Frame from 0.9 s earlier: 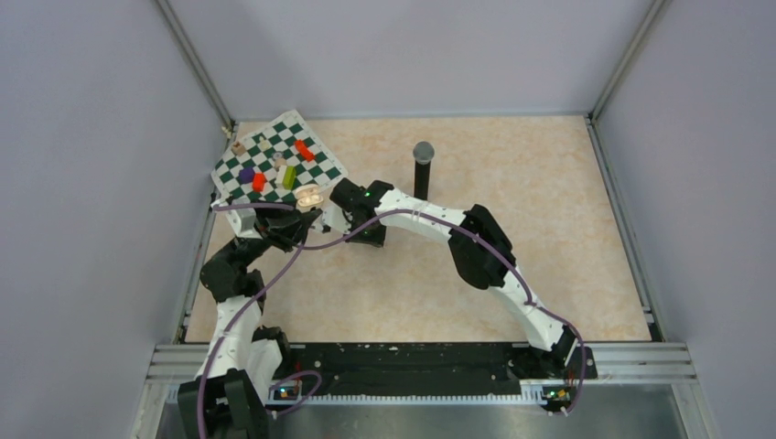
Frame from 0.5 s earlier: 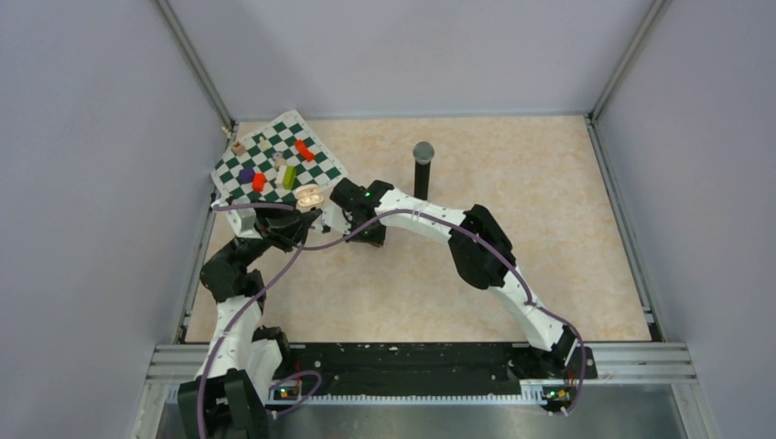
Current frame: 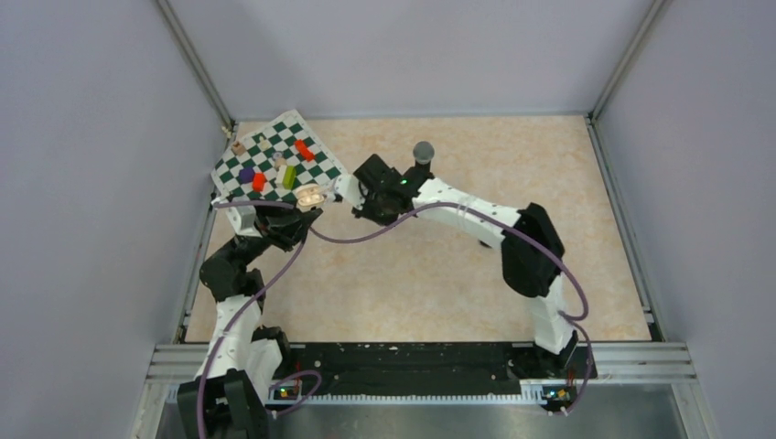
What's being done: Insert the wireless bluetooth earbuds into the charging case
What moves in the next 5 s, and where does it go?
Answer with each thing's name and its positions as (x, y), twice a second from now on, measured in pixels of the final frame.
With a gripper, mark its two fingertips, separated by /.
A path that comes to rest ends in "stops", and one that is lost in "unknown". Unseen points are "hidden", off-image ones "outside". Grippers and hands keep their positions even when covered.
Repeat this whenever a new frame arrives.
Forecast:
cream earbud charging case: (310, 195) (339, 182) (391, 197) (396, 207) (396, 209) (394, 208) (391, 206) stops
robot's left gripper: (315, 200)/(320, 207) (344, 187)/(347, 195) (394, 207)/(395, 213) (402, 216)/(402, 221) (403, 217)/(402, 223) (402, 214)/(402, 220) (401, 213)/(400, 219) stops
robot's right gripper: (380, 222)/(382, 218) (430, 135)/(434, 131) (417, 174)/(420, 168) (391, 189)/(393, 184) (390, 194)/(392, 189) (388, 194)/(391, 189) (386, 193)/(388, 188) (386, 193)/(389, 188) (386, 193)/(389, 188) (386, 195)/(388, 190) (382, 202)/(386, 193)

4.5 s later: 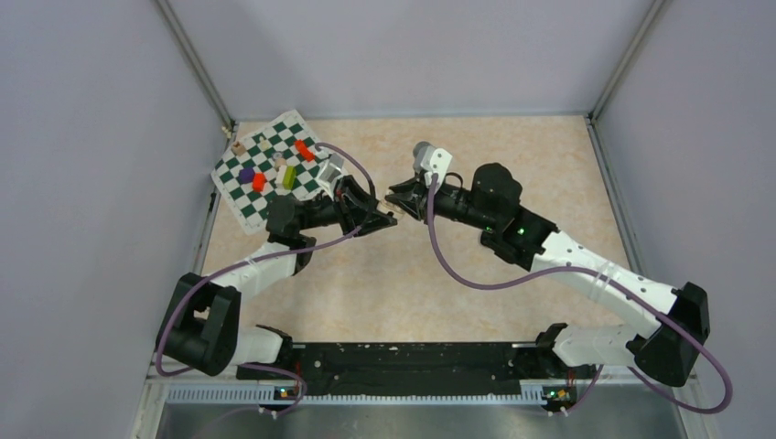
cream earbud charging case: (387, 205) (386, 204) (386, 204) (383, 219) (383, 224) (391, 225) (414, 244) (425, 245) (432, 244) stops
robot's left gripper: (397, 212)/(397, 218) (396, 211)/(395, 217) (395, 209)/(394, 216) (388, 225)/(387, 235) (388, 231)/(387, 240) (393, 223)/(393, 231) (413, 254)/(416, 258) (421, 251)/(427, 255) (413, 240)/(431, 249) (343, 189)/(359, 210) (252, 184)/(291, 197)
robot's right gripper: (386, 195)/(388, 190) (382, 203)/(386, 193) (383, 200)/(393, 172) (405, 192)/(422, 161) (396, 218)/(405, 184) (412, 196)/(433, 155) (488, 169)/(533, 142) (490, 171)/(534, 146) (492, 169)/(537, 144) (530, 177)/(583, 157) (537, 200)/(587, 190)

